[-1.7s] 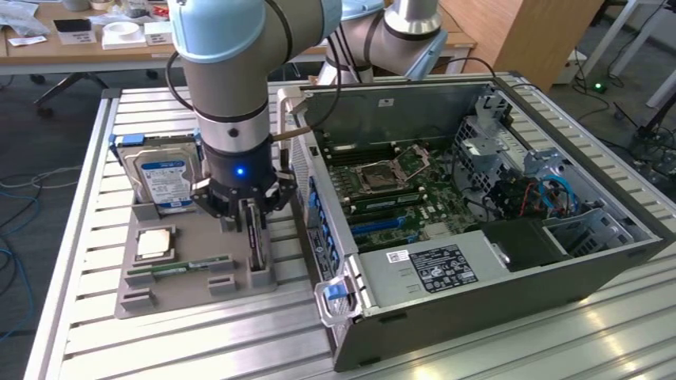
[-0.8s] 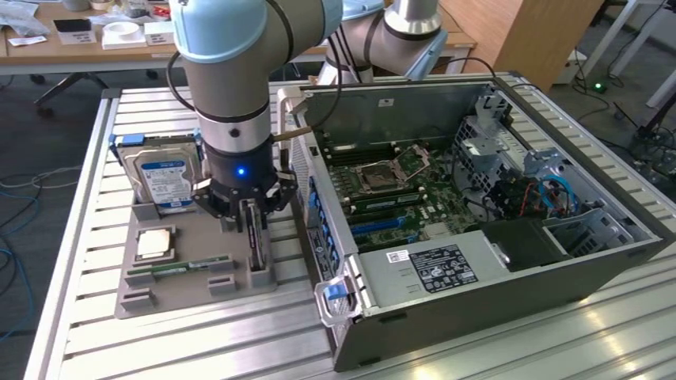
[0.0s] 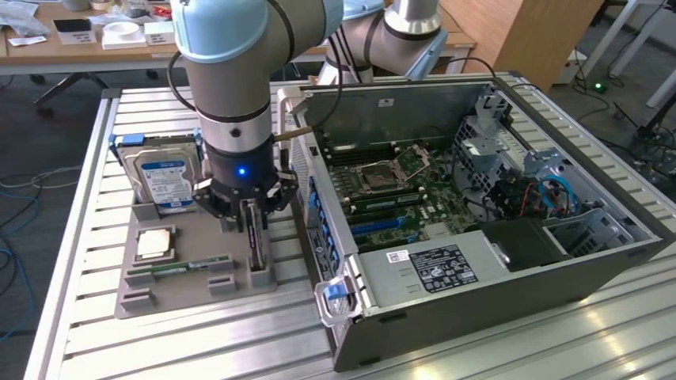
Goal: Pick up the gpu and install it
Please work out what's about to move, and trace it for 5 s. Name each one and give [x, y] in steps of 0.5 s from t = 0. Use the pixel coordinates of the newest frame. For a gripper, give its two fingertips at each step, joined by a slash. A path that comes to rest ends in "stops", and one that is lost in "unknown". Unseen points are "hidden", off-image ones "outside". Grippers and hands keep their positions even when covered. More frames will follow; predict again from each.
graphics card: [255, 234] [255, 234] [255, 234] [255, 234] [255, 234] [255, 233] [255, 229] [254, 224] [253, 219] [252, 210] [251, 197]
gripper: [263, 225]/[242, 227] [263, 225]/[242, 227] [258, 226]/[247, 227] [258, 226]/[247, 227] [258, 226]/[247, 227] [259, 225]/[248, 227] [259, 225]/[248, 226] [258, 219]/[247, 220] [258, 210]/[246, 212] [257, 201]/[245, 202] [256, 190]/[244, 191]

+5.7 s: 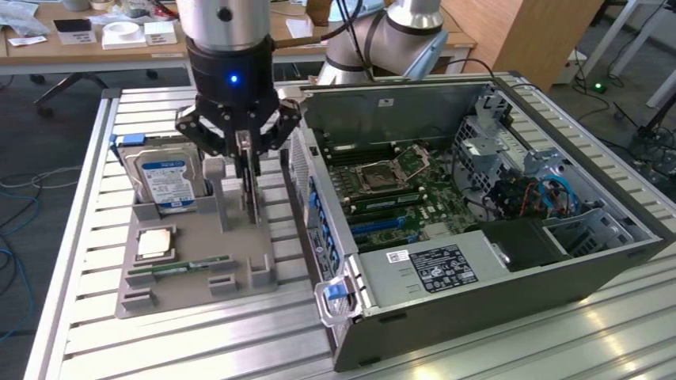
graphics card: [249, 179] [248, 164] [246, 148] [244, 132] [245, 119] [254, 118] [263, 117] [273, 116] [289, 114] [308, 113] [327, 111]
gripper: [254, 173]/[241, 174] [252, 141]/[237, 142] [250, 118]/[235, 119] [249, 115]/[234, 116] [250, 115]/[234, 115] [253, 114]/[238, 115] [262, 113]/[247, 114] [276, 111]/[261, 112] [291, 110]/[277, 111] [309, 108]/[295, 109] [328, 107]/[314, 107]

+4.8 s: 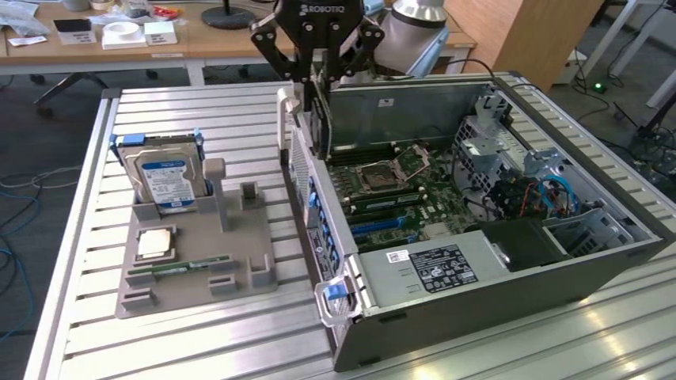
graphics card: [320, 112] [339, 110] [356, 108] [373, 106] [389, 105] [405, 103] [419, 102] [433, 100] [447, 99] [461, 98] [474, 97]
gripper: [320, 107]/[307, 108] [339, 106]/[325, 107] [356, 104]/[343, 105] [373, 103]/[361, 104] [390, 102]/[378, 103] [406, 101]/[394, 102] [422, 100]/[410, 101] [437, 99]/[426, 100] [452, 98]/[441, 99] [466, 97]/[455, 98] [480, 96]/[470, 97]

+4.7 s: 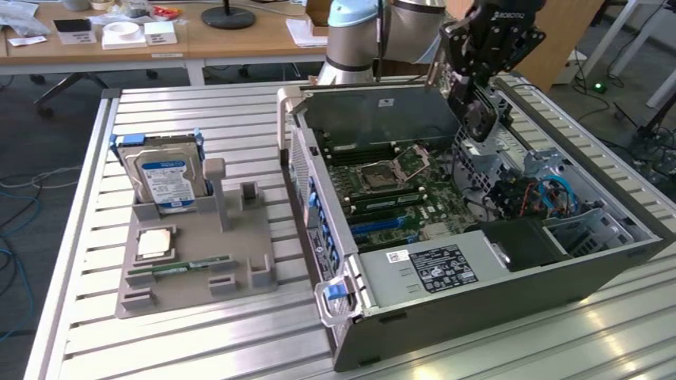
graphics card: [467, 97] [478, 96] [490, 95] [492, 95] [492, 95] [492, 95] [492, 95] [490, 95] [489, 94] stops
gripper: [471, 97]/[461, 97] [485, 96]/[475, 97] [498, 95]/[488, 96] stops

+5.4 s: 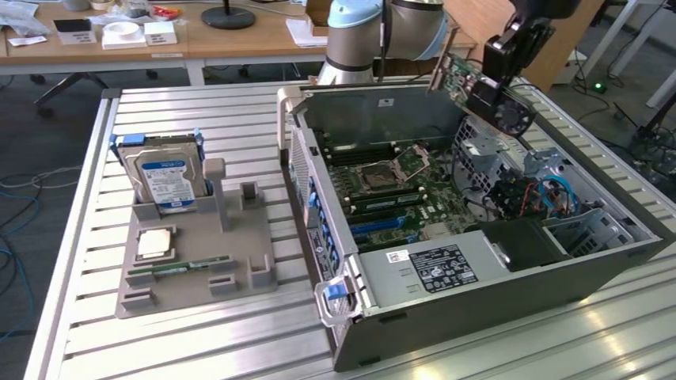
graphics card: [483, 95] [481, 96] [479, 96] [478, 98] [477, 99] [476, 100] [475, 101] stops

